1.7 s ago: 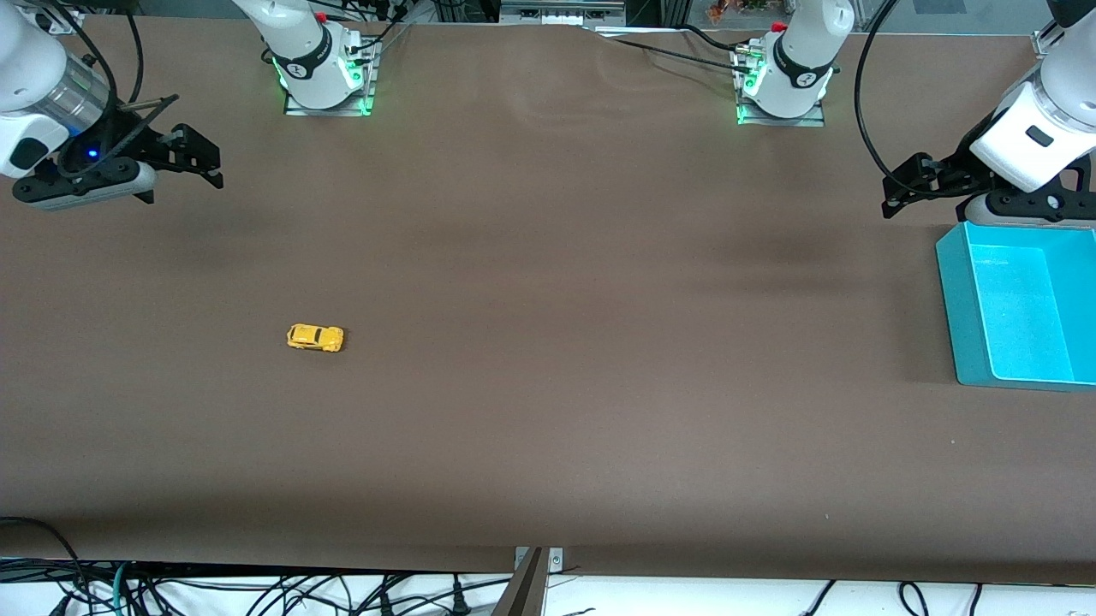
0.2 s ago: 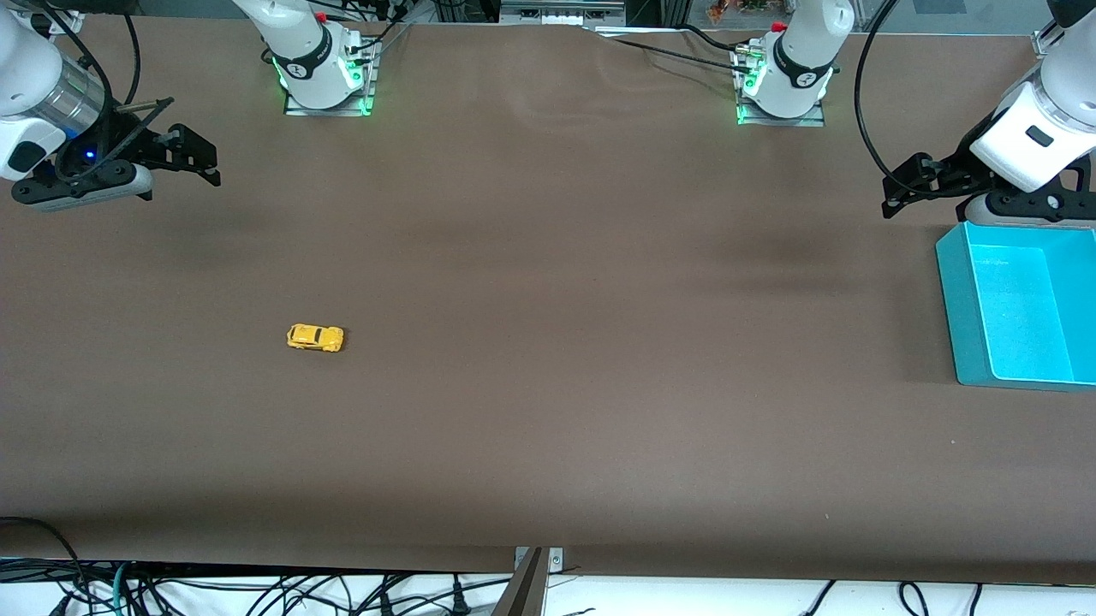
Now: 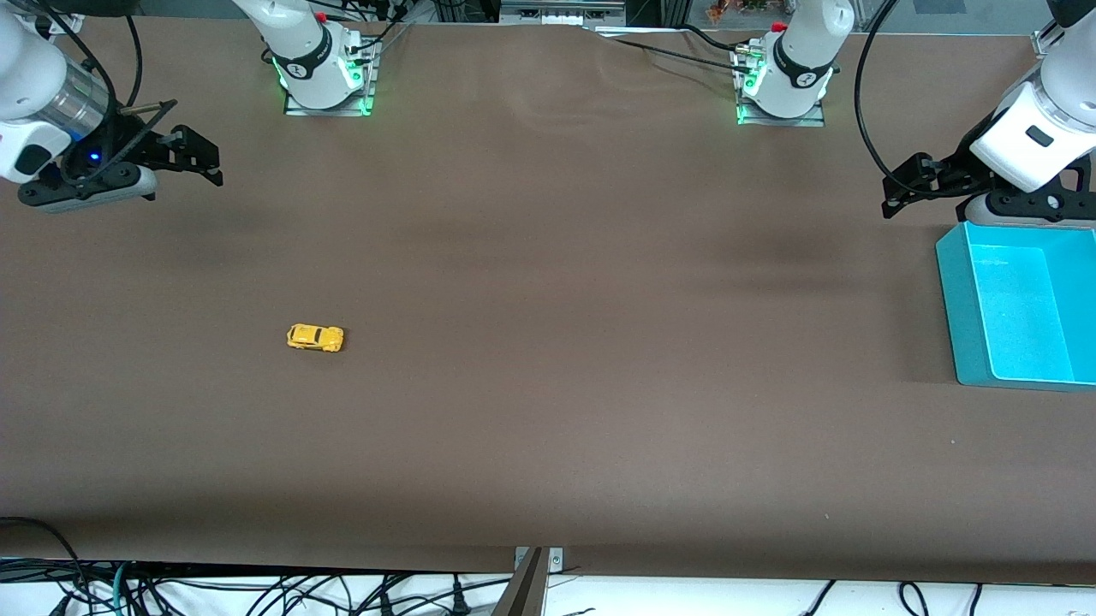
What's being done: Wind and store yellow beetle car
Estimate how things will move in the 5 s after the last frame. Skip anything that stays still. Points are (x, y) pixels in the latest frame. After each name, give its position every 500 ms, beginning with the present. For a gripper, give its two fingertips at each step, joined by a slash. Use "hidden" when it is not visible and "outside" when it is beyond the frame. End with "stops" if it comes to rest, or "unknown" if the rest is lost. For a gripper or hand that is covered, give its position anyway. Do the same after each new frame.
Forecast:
yellow toy beetle car: (315, 337) (315, 337) (315, 337) (315, 337) (315, 337) (316, 338) (317, 341) (318, 342) (301, 342) (283, 341) (266, 340)
robot's left gripper: (888, 211)/(955, 215) (889, 211)/(957, 215) (894, 226)/(962, 230) (897, 236)/(965, 239) stops
robot's right gripper: (156, 195)/(217, 181) (210, 256)/(254, 222) (258, 309)/(280, 266) (286, 337)/(298, 294) (290, 352)/(299, 312) (303, 354)/(309, 324) (308, 349)/(311, 331) (309, 351)/(310, 332) (301, 350)/(302, 332) (256, 351)/(258, 333) (210, 350)/(213, 332)

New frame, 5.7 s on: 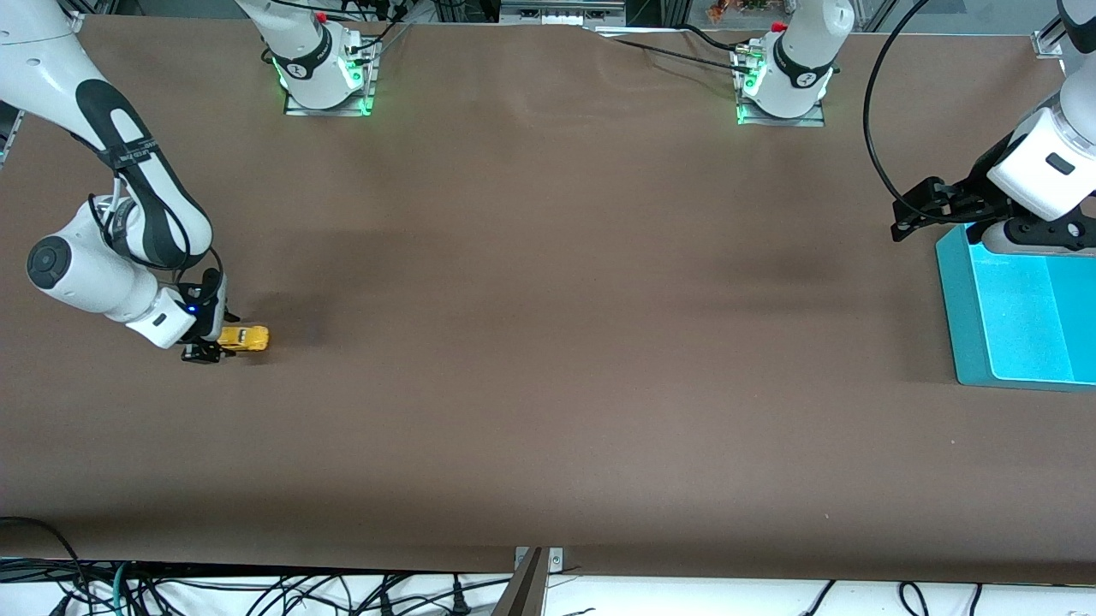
yellow toy beetle car: (241, 337) (397, 337) (593, 336) (763, 332) (838, 330) (913, 327) (918, 327) stops
robot's left gripper: (897, 233)/(966, 237) (897, 233)/(966, 237) (898, 233)/(966, 237) (897, 233)/(966, 237) (895, 227)/(962, 229) (884, 232)/(944, 237) (915, 233)/(961, 261) (937, 268)/(967, 310) (906, 306)/(924, 348) (914, 307)/(927, 347) (913, 320)/(919, 342)
robot's right gripper: (231, 353)/(234, 323) (225, 365)/(232, 317) (177, 331)/(199, 277) (133, 272)/(187, 228) (156, 234)/(220, 217) stops

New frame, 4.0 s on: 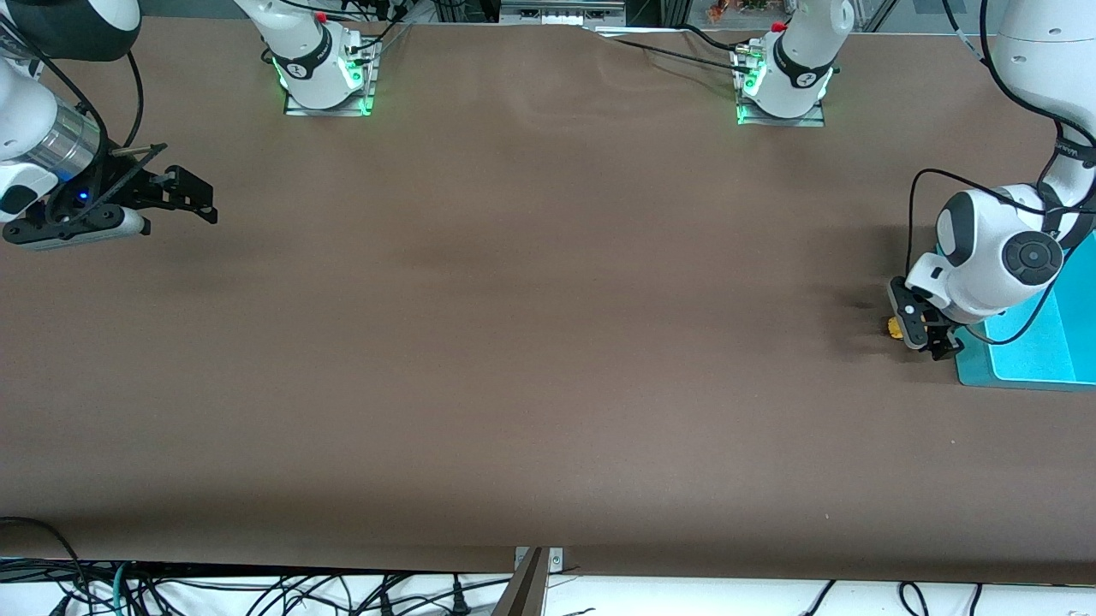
yellow toy beetle car: (918, 327) (920, 323) (922, 320) (936, 312) (1003, 290) (1002, 311) stops
robot's left gripper: (907, 306)/(923, 348) (914, 307)/(926, 346) (913, 320)/(919, 342) (933, 299)/(937, 324) (1027, 269)/(1031, 294) (1008, 299)/(1010, 321) (1021, 287)/(1028, 331) (1053, 261)/(1089, 307) (992, 282)/(1048, 315) (900, 254)/(960, 277) (898, 238)/(963, 242)

